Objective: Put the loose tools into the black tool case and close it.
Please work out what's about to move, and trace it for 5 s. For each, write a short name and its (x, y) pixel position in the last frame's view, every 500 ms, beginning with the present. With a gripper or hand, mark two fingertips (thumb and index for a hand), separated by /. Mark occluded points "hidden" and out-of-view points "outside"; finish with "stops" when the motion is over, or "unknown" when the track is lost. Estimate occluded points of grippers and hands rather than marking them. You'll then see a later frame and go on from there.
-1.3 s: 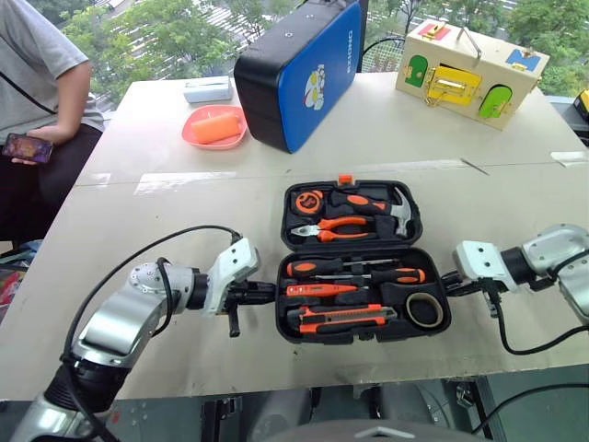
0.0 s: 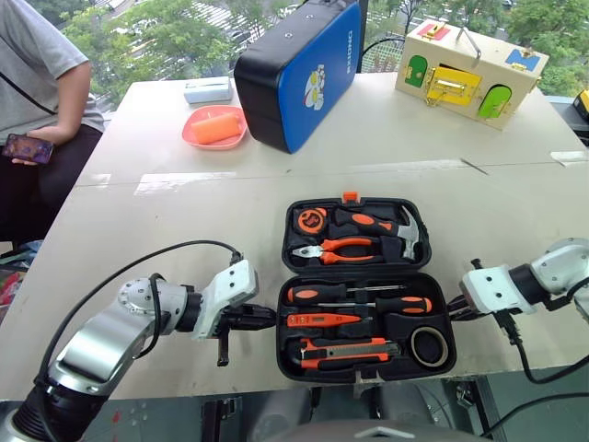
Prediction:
black tool case: (363, 291) (363, 291) (363, 291) (360, 268) (356, 240) (353, 240) (348, 282) (360, 292) (360, 296) (366, 299) (366, 299)
left gripper: (278, 315)/(277, 322) (257, 246)/(255, 249) (294, 238)/(291, 242) (292, 221)/(290, 226) (289, 199)/(287, 205) (278, 206)/(282, 213) (246, 257)/(257, 272) (225, 263)/(250, 293) (295, 252)/(294, 257) (321, 283)/(320, 288) (341, 264)/(339, 268)
right gripper: (445, 308)/(447, 317) (462, 235)/(453, 270) (415, 235)/(418, 239) (418, 215)/(420, 219) (421, 192)/(422, 197) (429, 204)/(425, 210) (435, 274)/(439, 294) (446, 322)/(458, 374) (425, 314)/(427, 321) (424, 241)/(425, 248) (446, 282)/(446, 290)
person's hand: (27, 134)/(12, 161) (35, 132)/(19, 157) (27, 134)/(11, 161) (26, 134)/(11, 161) (26, 134)/(11, 160) (23, 136)/(7, 163) (22, 139)/(7, 166) (49, 131)/(34, 157) (39, 135)/(23, 161) (31, 137)/(17, 164) (34, 137)/(19, 163)

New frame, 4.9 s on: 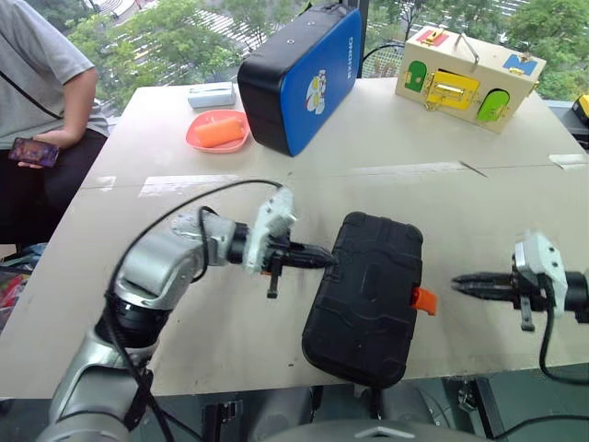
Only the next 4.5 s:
left gripper: (338, 260)/(336, 263) (355, 283)/(352, 288) (356, 283)/(354, 288) (358, 282)/(356, 287) (359, 281)/(357, 286) (359, 281)/(357, 285) (364, 277)/(361, 282) (368, 272)/(365, 279) stops
right gripper: (452, 279)/(452, 286) (421, 295)/(421, 303) (421, 289)/(421, 296) (433, 296)/(433, 304) (438, 297)/(437, 305) (440, 301)/(440, 308) (431, 299)/(431, 308) (422, 297)/(422, 308) stops
person's hand: (32, 137)/(17, 164) (41, 134)/(26, 160) (42, 133)/(27, 158) (45, 132)/(29, 158) (45, 132)/(29, 158) (45, 133)/(29, 158) (45, 133)/(28, 159) stops

